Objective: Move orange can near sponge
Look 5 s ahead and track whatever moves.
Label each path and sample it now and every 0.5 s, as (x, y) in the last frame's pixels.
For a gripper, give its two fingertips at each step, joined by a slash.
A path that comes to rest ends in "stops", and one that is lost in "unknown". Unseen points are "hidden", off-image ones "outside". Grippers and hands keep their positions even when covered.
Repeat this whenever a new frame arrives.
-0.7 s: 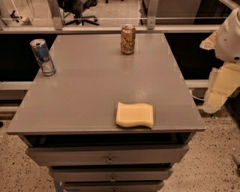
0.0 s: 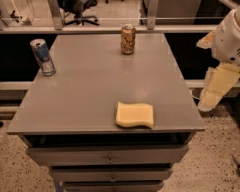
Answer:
orange can: (128, 39) (128, 39) (128, 39) (128, 39) (128, 39) (128, 39) (128, 39) (129, 38) (134, 41) (141, 50) (151, 64)
robot gripper: (203, 108)/(197, 44) (177, 93)/(182, 40) (156, 73)/(170, 31) (139, 55)/(158, 21) (126, 44)/(148, 18) (120, 43)/(139, 22) (119, 41)/(134, 27) (122, 38)/(131, 28) (128, 41)/(136, 31) (136, 50)/(145, 37) (147, 65)/(155, 48)

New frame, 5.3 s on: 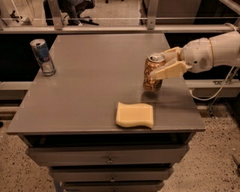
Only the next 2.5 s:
orange can: (154, 73) (153, 83) (148, 92) (147, 94) (146, 96) (146, 96)
yellow sponge: (135, 115) (134, 116) (133, 119) (132, 120) stops
robot gripper: (151, 75)/(158, 56) (151, 87)/(155, 66) (147, 97)/(150, 73) (150, 105)/(147, 73) (153, 113)/(144, 72) (168, 109)/(161, 62)

